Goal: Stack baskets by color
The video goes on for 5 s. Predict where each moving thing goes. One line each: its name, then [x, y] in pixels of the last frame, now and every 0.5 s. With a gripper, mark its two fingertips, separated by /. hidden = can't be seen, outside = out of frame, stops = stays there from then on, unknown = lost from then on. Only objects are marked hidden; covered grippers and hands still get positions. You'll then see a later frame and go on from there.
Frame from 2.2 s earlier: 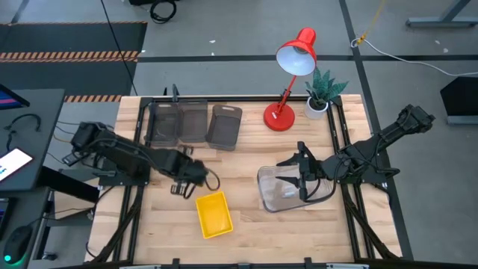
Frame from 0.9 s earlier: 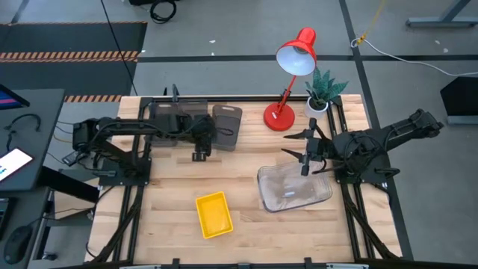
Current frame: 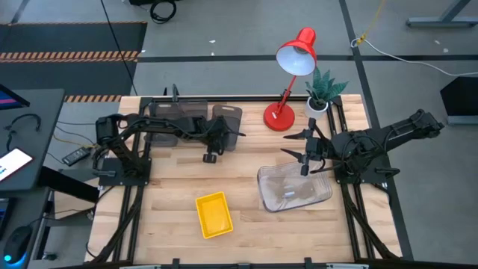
dark gray plastic basket: [225, 127] [231, 120] [207, 103] [190, 105] [192, 116] [195, 123] stops
dark gray plastic basket: [163, 124] [163, 124] [163, 124] [163, 124] [163, 124] [163, 124] [163, 124] [163, 124] [162, 123] [162, 117] [168, 100]
robot's left gripper: [223, 144]/[222, 148] [227, 140]/[227, 140] [208, 125]/[208, 125] [192, 127]/[192, 127] [196, 135]/[196, 136] [197, 134]/[198, 139] [183, 130]/[185, 141] [168, 134]/[170, 141] [160, 139]/[161, 146] [162, 141]/[162, 141] [166, 119]/[166, 119]

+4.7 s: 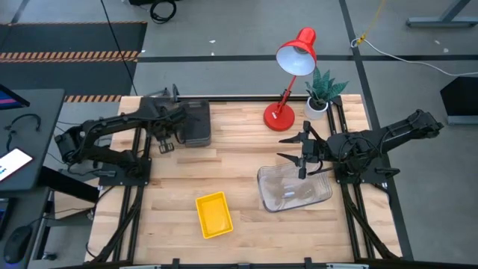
dark gray plastic basket: [195, 123] [195, 123] [195, 123] [193, 124] [192, 124] [189, 125] [184, 126] stops
dark gray plastic basket: [162, 113] [172, 95] [189, 113] [189, 115] [188, 118] [187, 120] [183, 122] [183, 126] stops
dark gray plastic basket: [195, 124] [195, 124] [195, 124] [194, 125] [192, 125] [190, 126] [185, 126] stops
robot's left gripper: [164, 134]/[164, 135] [178, 121]/[178, 121] [187, 137]/[187, 137] [188, 139]/[189, 145] [188, 135]/[189, 143] [190, 138]/[190, 139] [183, 143]/[184, 143] [184, 139]/[185, 146] [201, 129]/[202, 138] [211, 134]/[211, 139] [206, 136]/[206, 139]
robot's right gripper: [277, 153]/[278, 142] [277, 153]/[278, 142] [277, 153]/[278, 142] [277, 153]/[278, 142] [277, 153]/[278, 142] [277, 155]/[278, 143] [277, 155]/[278, 143] [277, 155]/[278, 143] [277, 154]/[278, 143] [280, 153]/[282, 142] [293, 135]/[297, 127]

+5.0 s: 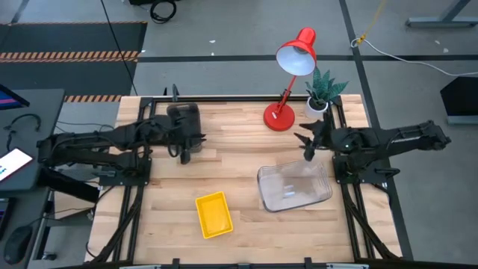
clear plastic container: [294, 185] [294, 185] [295, 187] [299, 200] stops
robot's left gripper: [206, 136]/[206, 139] [204, 140]/[205, 142] [201, 143]/[201, 146] [198, 149]/[198, 152] [190, 147]/[190, 149] [186, 147]/[186, 149] stops
robot's right gripper: [293, 135]/[297, 127] [295, 129]/[300, 124] [291, 139]/[294, 134] [288, 148]/[290, 143] [287, 152]/[288, 147] [289, 155]/[289, 150] [289, 147]/[290, 142] stops

